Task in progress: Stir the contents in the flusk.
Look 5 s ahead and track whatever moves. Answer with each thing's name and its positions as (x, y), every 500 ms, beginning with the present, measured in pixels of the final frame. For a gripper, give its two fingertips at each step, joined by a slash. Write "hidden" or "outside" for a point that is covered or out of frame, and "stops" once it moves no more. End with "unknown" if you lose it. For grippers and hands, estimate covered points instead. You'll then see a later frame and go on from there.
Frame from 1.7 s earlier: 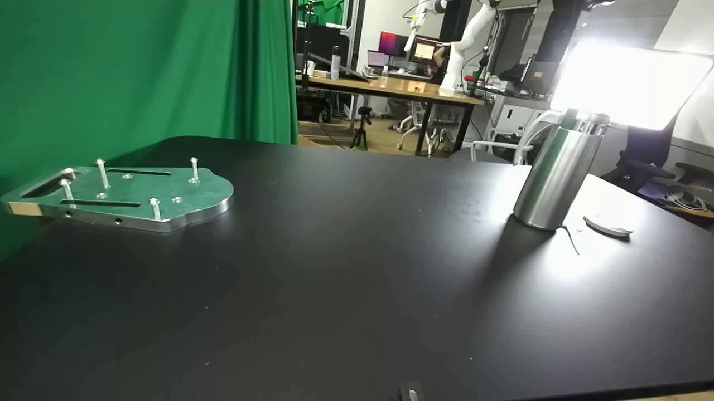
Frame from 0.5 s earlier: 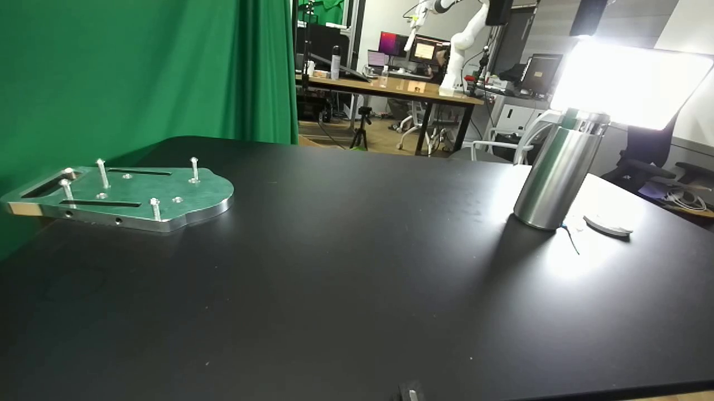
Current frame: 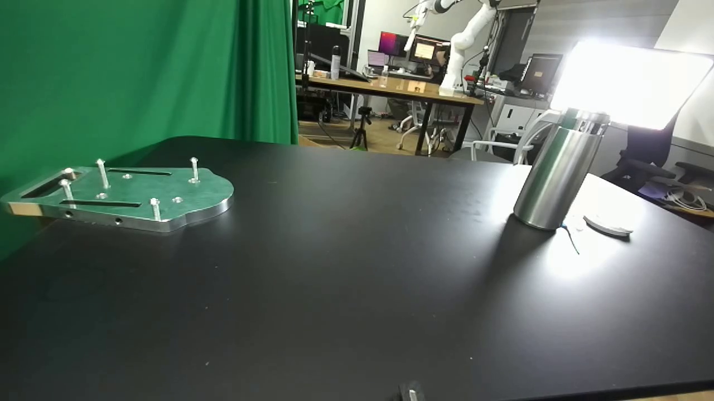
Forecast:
gripper: outside outside (648, 19)/(601, 10) (648, 58)/(610, 50) (651, 63)/(612, 55) (649, 64)/(611, 56) (628, 73)/(591, 66) (630, 84)/(594, 79) (622, 95)/(602, 92) (614, 102)/(608, 102) (616, 92)/(610, 91)

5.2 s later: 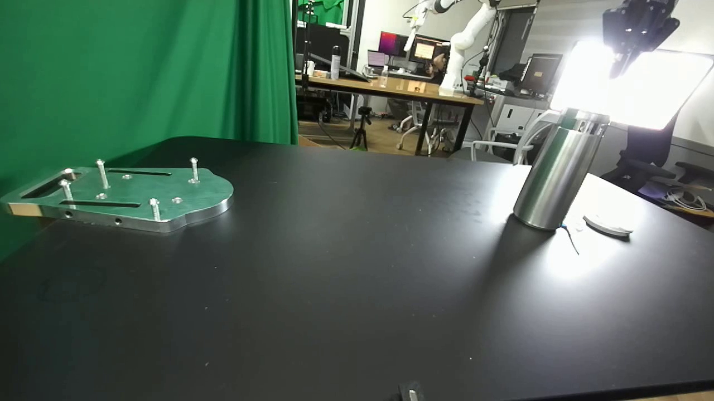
stainless steel flask: (560, 170) (550, 166) (542, 161) (546, 164) (556, 168) (559, 171) (559, 172) (557, 171) (550, 168) (552, 169) (558, 173)
white stirring utensil: (585, 120) (586, 86) (580, 76) (580, 98) (570, 133) (567, 142) (575, 124) (585, 95) (587, 77) (581, 98) (571, 132)
gripper: (617, 79)/(611, 79) (622, 37)/(616, 36) (629, 13)/(623, 13) (621, 48)/(615, 47) (605, 94)/(600, 93) (599, 103)/(593, 102) (605, 82)/(599, 81) (618, 46)/(613, 45) (625, 26)/(620, 24) (616, 55)/(611, 53) (602, 97)/(597, 96)

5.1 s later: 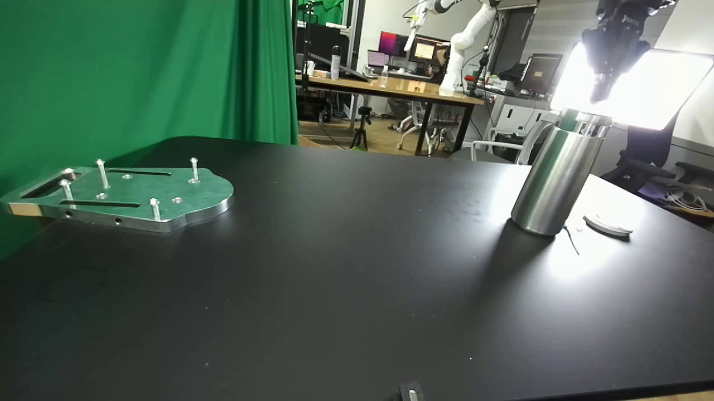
white stirring utensil: (568, 141) (571, 134) (579, 101) (584, 76) (581, 94) (569, 132) (570, 128) (583, 94) (594, 73) (590, 90) (583, 114)
gripper: (600, 102)/(595, 101) (601, 94)/(596, 92) (612, 54)/(607, 53) (623, 20)/(619, 19) (616, 45)/(612, 43) (598, 95)/(594, 94) (598, 91)/(594, 90) (619, 35)/(615, 33) (638, 9)/(634, 6) (623, 63)/(619, 61) (610, 98)/(606, 96)

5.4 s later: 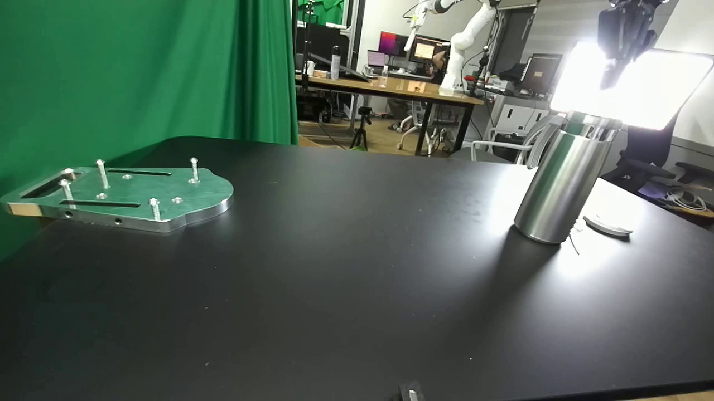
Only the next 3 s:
white stirring utensil: (578, 133) (588, 98) (591, 84) (578, 118) (569, 140) stops
gripper: (608, 91)/(604, 89) (625, 40)/(621, 38) (630, 26)/(626, 24) (610, 75)/(606, 73) (598, 102)/(594, 101) (607, 96)/(592, 89) (636, 61)/(613, 52)

